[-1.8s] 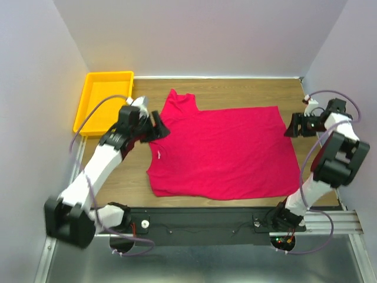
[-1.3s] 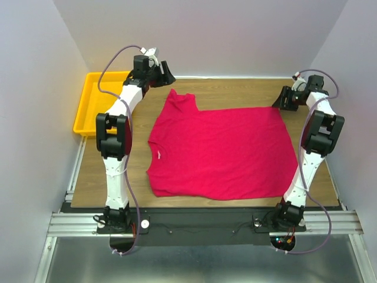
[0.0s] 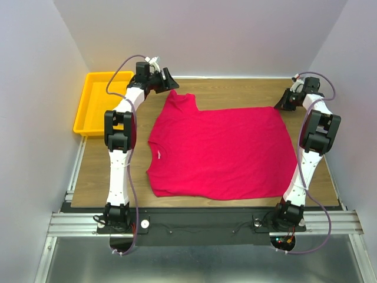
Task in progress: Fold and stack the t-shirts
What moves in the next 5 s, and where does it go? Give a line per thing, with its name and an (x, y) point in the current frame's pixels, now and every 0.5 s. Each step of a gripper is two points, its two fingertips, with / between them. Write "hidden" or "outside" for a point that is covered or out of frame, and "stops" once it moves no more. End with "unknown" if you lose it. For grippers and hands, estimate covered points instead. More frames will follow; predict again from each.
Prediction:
red t-shirt: (220, 150) (220, 150) (220, 150) (220, 150) (220, 150) (220, 149) (219, 143) (224, 120) (216, 88) (223, 117) (223, 133)
robot's left gripper: (170, 89)/(178, 86) (168, 93)/(177, 90) (170, 88)/(175, 85) (171, 89)/(175, 87) (172, 90)/(174, 90) (174, 86)/(174, 86) (169, 63)/(169, 63) (154, 47)/(154, 47) (103, 17)/(103, 17) (73, 15)/(73, 15) (150, 57)/(150, 57)
robot's right gripper: (274, 108)/(275, 108) (274, 108)/(274, 108) (274, 108)/(274, 108) (274, 108)/(274, 108) (274, 108)/(274, 108) (271, 110)/(271, 110) (275, 100)/(275, 100) (306, 64)/(306, 64) outside outside (299, 88)/(299, 88)

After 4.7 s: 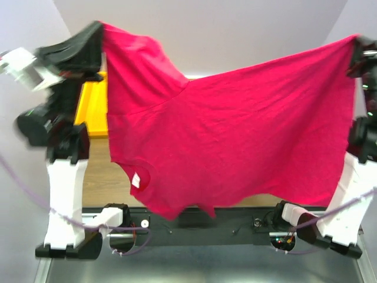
red t-shirt: (227, 131) (221, 134) (215, 137) (209, 127) (203, 99) (206, 126) (211, 149) (215, 161) (218, 152) stops
robot's left gripper: (103, 18)/(103, 18) (157, 71)/(157, 71) (162, 72)/(162, 72) (160, 71)/(160, 71) (121, 35)/(121, 35) (76, 49)/(76, 49) (131, 42)/(131, 42) (171, 90)/(171, 90) (167, 74)/(167, 74) (167, 76)/(167, 76) (163, 82)/(163, 82)
robot's right gripper: (363, 34)/(363, 34) (287, 98)/(287, 98) (275, 100)/(275, 100) (277, 88)/(277, 88) (311, 50)/(311, 50) outside (316, 79)/(316, 79) (277, 112)/(277, 112) (277, 99)/(277, 99) stops

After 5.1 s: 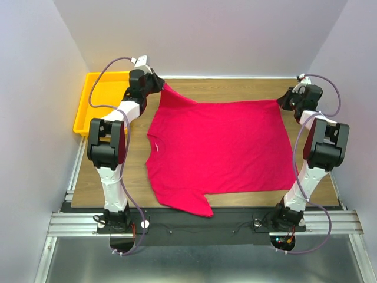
red t-shirt: (219, 150) (219, 150) (219, 151) (219, 153) (220, 155) (220, 157) stops
robot's left gripper: (163, 81)/(163, 81) (160, 86)/(160, 86) (159, 88)/(159, 88) (158, 92)/(158, 92) (157, 98)/(157, 98) (157, 103)/(157, 103) (158, 106)/(158, 106) (157, 108)/(157, 108) (158, 114)/(158, 114) (160, 114)/(160, 114) (161, 116)/(161, 116)
robot's right gripper: (278, 100)/(278, 100) (282, 104)/(282, 104) (284, 106)/(284, 106) (284, 106)/(284, 106) (283, 109)/(283, 109) (284, 109)/(284, 109) (284, 109)/(284, 109) (284, 111)/(284, 111) (284, 112)/(284, 112) (284, 114)/(284, 114) (284, 115)/(284, 115)

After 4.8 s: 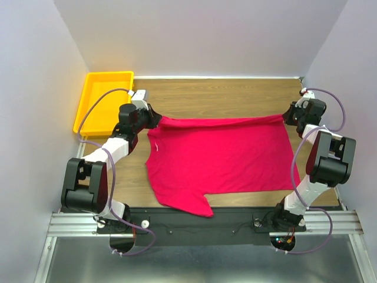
robot's left gripper: (161, 115)/(161, 115) (162, 116)/(162, 116) (163, 117)/(163, 117) (164, 119)/(164, 119) (166, 123)/(166, 123) (167, 125)/(167, 125) (168, 129)/(168, 129) (170, 133)/(170, 133) (171, 136)/(171, 136) (171, 137)/(171, 137) (165, 141)/(176, 142)
robot's right gripper: (284, 115)/(284, 115) (281, 116)/(289, 117) (276, 115)/(286, 116) (275, 116)/(284, 118) (276, 117)/(286, 119) stops

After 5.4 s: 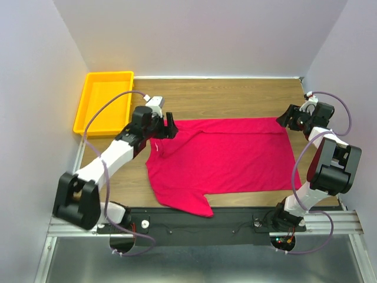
robot's left gripper: (163, 128)/(177, 130) (172, 131)/(182, 133) (175, 135)/(181, 136) (181, 137)/(181, 138) (191, 143)/(191, 143) (194, 150)/(200, 152) (166, 131)/(175, 131) (151, 160)/(159, 154) (151, 188)/(159, 180) (155, 196)/(160, 191) (159, 183)/(159, 183)
robot's right gripper: (277, 119)/(287, 121) (279, 119)/(289, 121) (279, 119)/(289, 121) (279, 119)/(289, 121) (280, 119)/(290, 122) (282, 119)/(292, 122) (277, 125)/(287, 125) (284, 160)/(298, 155) (290, 173)/(304, 169) (289, 175)/(303, 171) (290, 177)/(302, 174)

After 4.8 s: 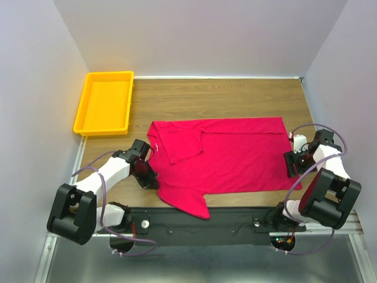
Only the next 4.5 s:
robot's left gripper: (159, 187)/(159, 187) (160, 182)/(160, 182) (161, 181)/(161, 181) (161, 181)/(161, 181) (161, 180)/(161, 180) (161, 181)/(161, 181) (161, 178)/(161, 178) (160, 178)/(160, 178) (164, 184)/(164, 184) (163, 190)/(163, 190)
robot's right gripper: (288, 176)/(301, 173) (292, 185)/(303, 182) (298, 190)/(305, 190) (298, 190)/(304, 190) (296, 188)/(303, 187) (298, 188)/(300, 188) (306, 178)/(306, 178) (303, 174)/(303, 174) (303, 170)/(303, 170) (302, 170)/(302, 170)

